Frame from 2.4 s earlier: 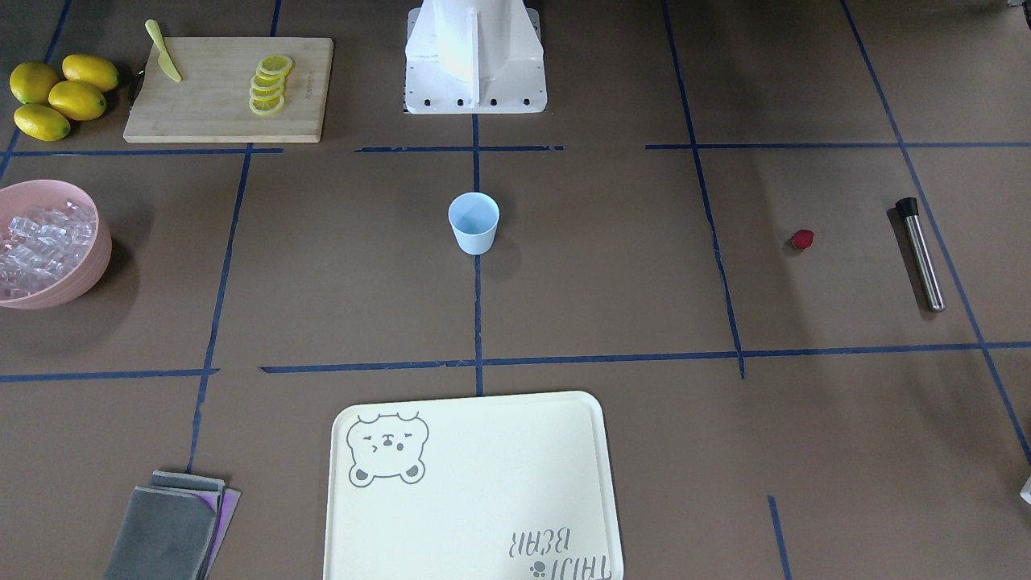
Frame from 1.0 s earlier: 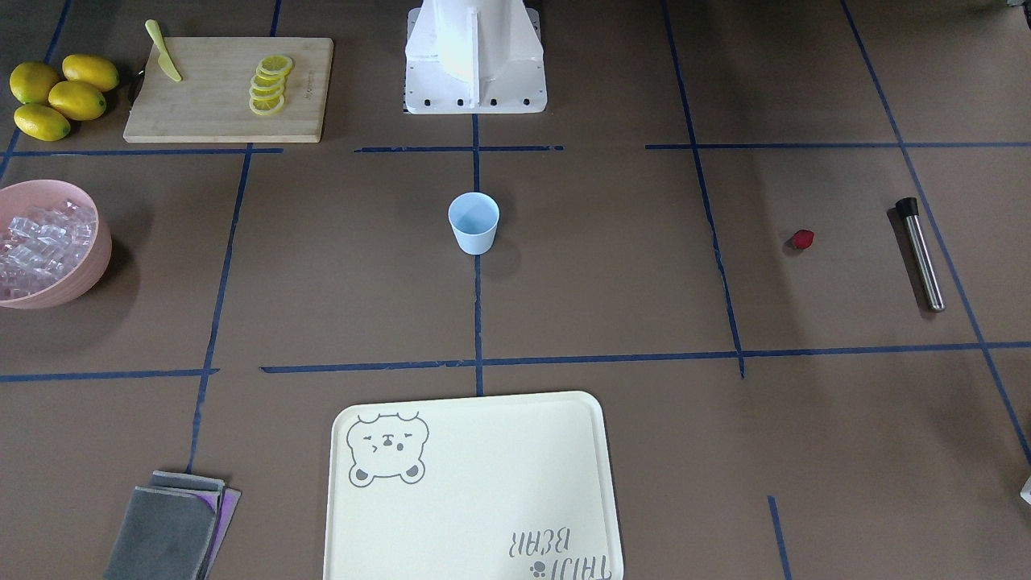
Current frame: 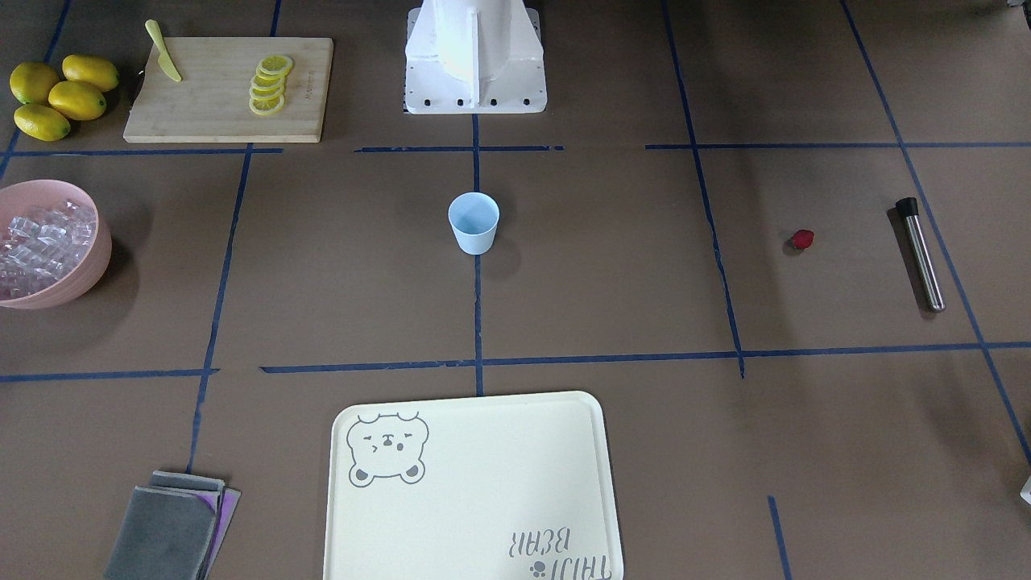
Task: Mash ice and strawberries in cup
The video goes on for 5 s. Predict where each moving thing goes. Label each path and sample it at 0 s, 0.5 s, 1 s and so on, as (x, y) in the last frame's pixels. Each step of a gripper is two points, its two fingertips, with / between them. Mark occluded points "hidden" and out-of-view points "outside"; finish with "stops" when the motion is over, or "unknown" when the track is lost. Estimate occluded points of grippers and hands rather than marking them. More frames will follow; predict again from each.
robot's right gripper: outside outside outside outside (12, 209)/outside (31, 218)/outside (32, 218)/outside (30, 220)/outside (32, 220)/outside (38, 227)/(5, 227) (39, 228)/(7, 228)

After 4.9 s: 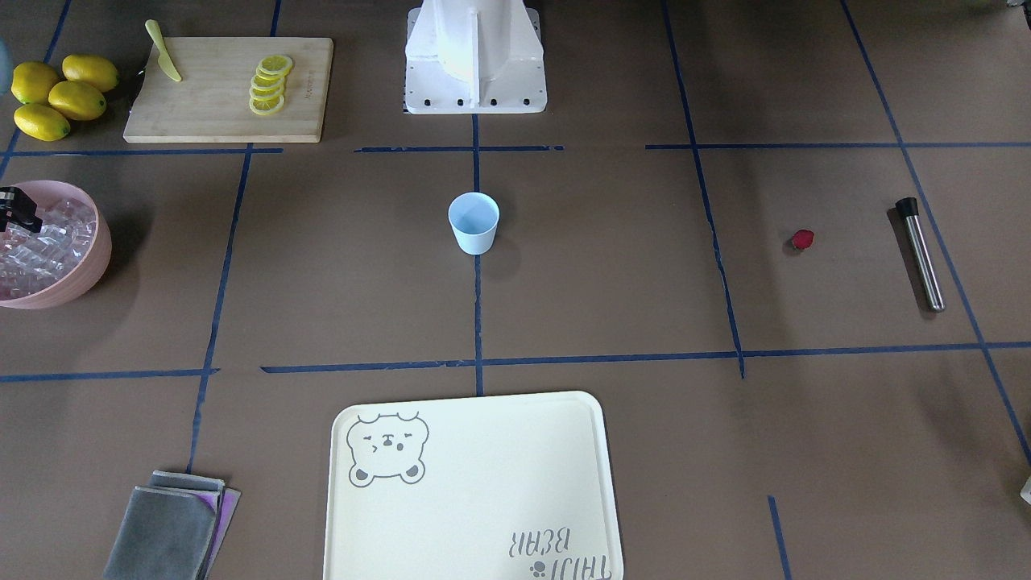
clear ice cube: (19, 229) (12, 220) (9, 212) (101, 230) (193, 249) (277, 250) (354, 236) (431, 222) (474, 214) hidden hidden
robot's right gripper: (39, 228)/(6, 228) (34, 228)/(18, 229) (9, 206)/outside outside (145, 257)/(127, 260) (376, 235)/(360, 236) (474, 211)/(459, 211) (481, 210)/(466, 210) (482, 207)/(468, 207) (492, 201)/(459, 202) (503, 196)/(448, 196)

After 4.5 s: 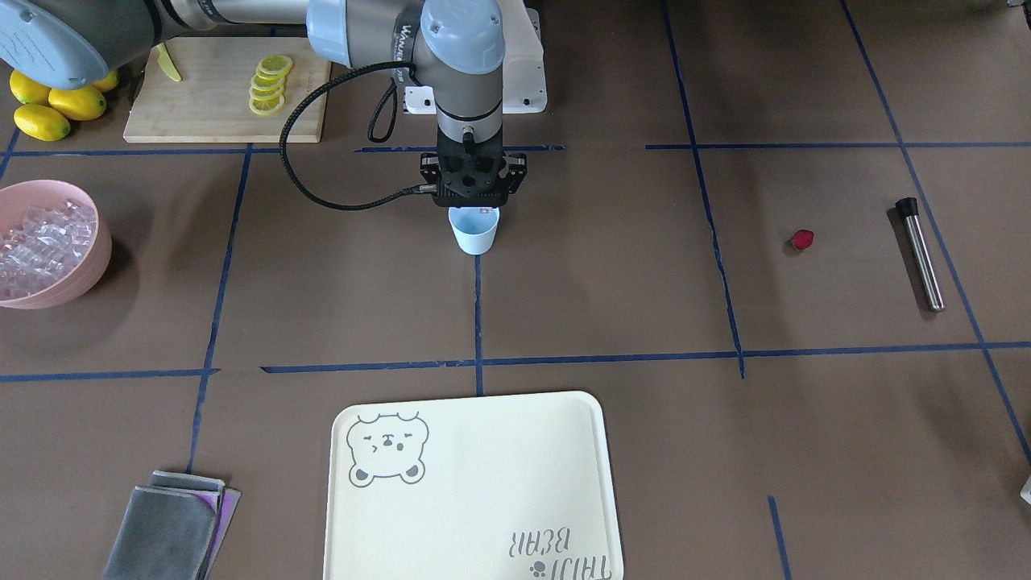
robot's right gripper: (491, 202)/(460, 202) (503, 196)/(448, 197) (480, 206)/(419, 205) (336, 198)/(267, 198) (174, 192)/(104, 194) (98, 207)/(33, 208) (79, 227)/(17, 227) (70, 232)/(15, 230) (71, 235)/(20, 233) (81, 234)/(33, 232) (80, 233)/(34, 231)

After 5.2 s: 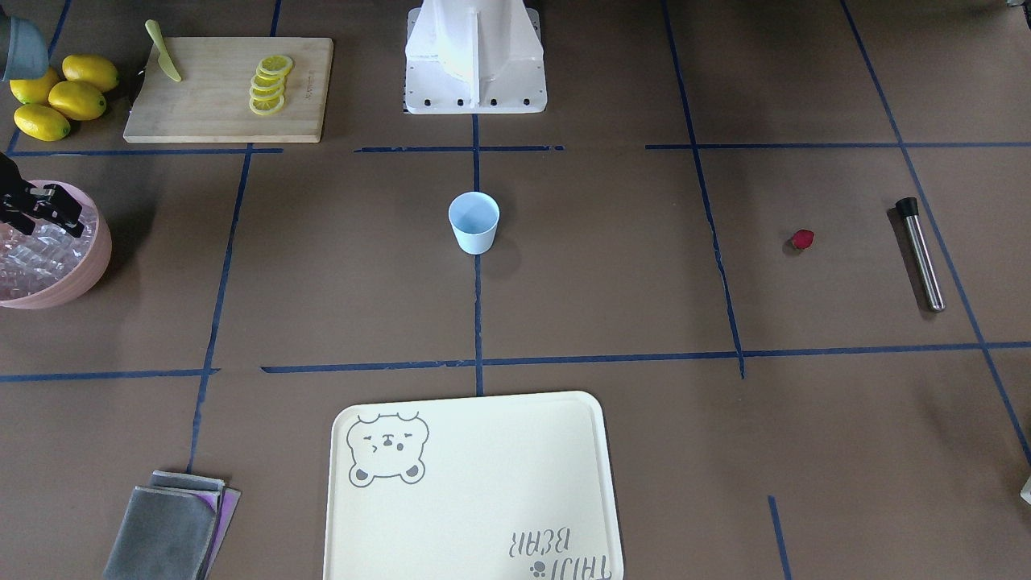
clear ice cube: (53, 234) (47, 230) (43, 225) (82, 223) (131, 220) (290, 206) (382, 206) (444, 212) (470, 208) hidden hidden
robot's right gripper: (79, 233)/(34, 232) (76, 235)/(42, 234) (57, 226)/(42, 226) (55, 201)/(40, 202) (153, 217)/(136, 218) (312, 204)/(295, 205) (420, 204)/(405, 205) (463, 212)/(448, 213) (477, 204)/(462, 205) (484, 198)/(469, 200) (490, 196)/(466, 198)

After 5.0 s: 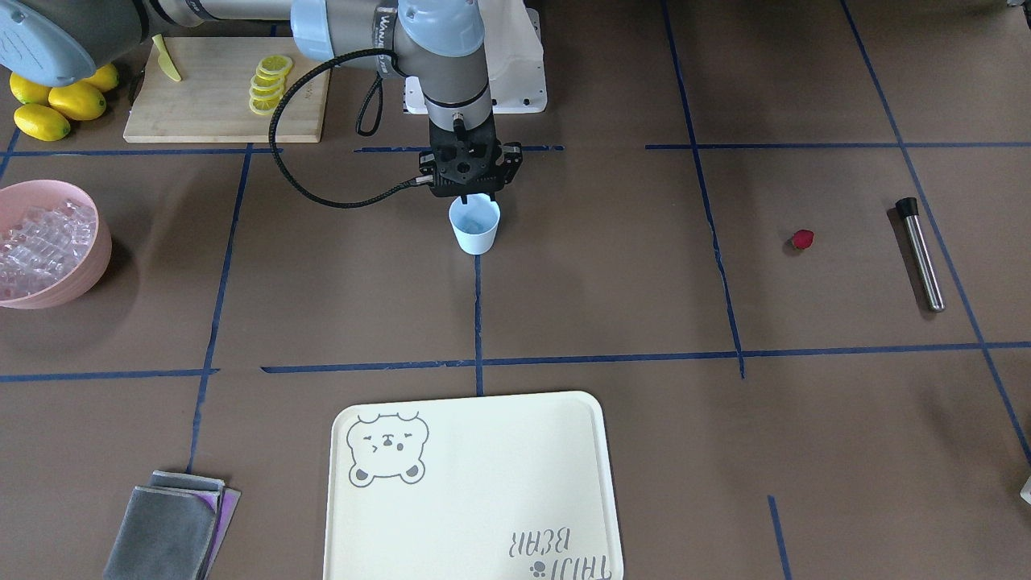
robot's right gripper: (490, 195)/(466, 198) (505, 188)/(450, 195) (496, 184)/(436, 187) (343, 181)/(273, 177) (149, 179)/(71, 180) (55, 215)/outside (37, 248)/outside (42, 266)/outside (58, 257)/outside (49, 246)/outside (42, 255)/outside

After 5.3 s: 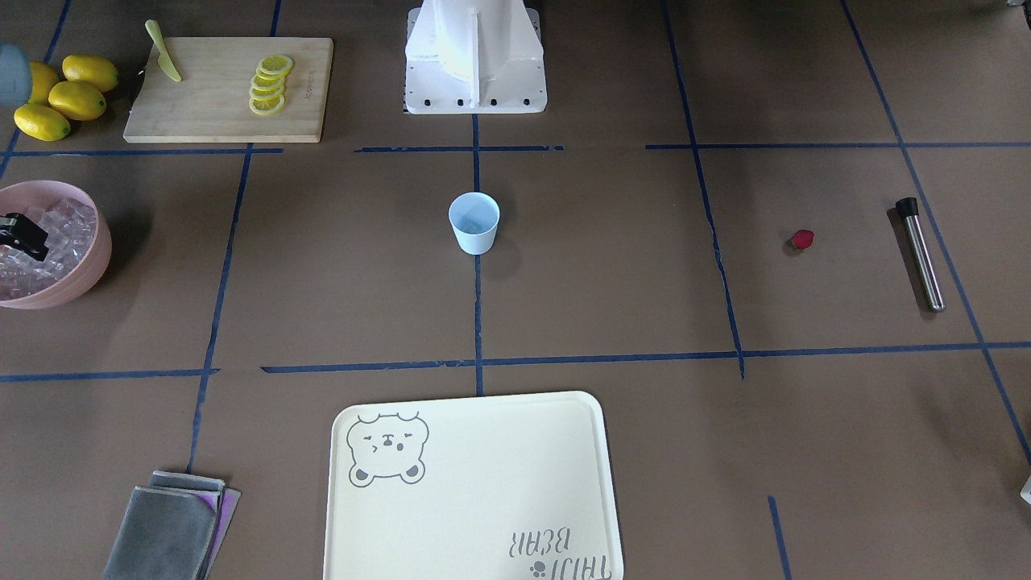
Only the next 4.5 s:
clear ice cube: (23, 259) (23, 259) (23, 259) (23, 259) (21, 260) (20, 260) (18, 261) (107, 248) (212, 233) (312, 219)
robot's right gripper: (43, 256)/outside (51, 255)/(1, 249) (50, 258)/(4, 253) (46, 264)/outside (45, 262)/outside (44, 261)/(3, 256) (32, 259)/(17, 257) (4, 215)/outside (134, 217)/(116, 217) (334, 220)/(318, 220)

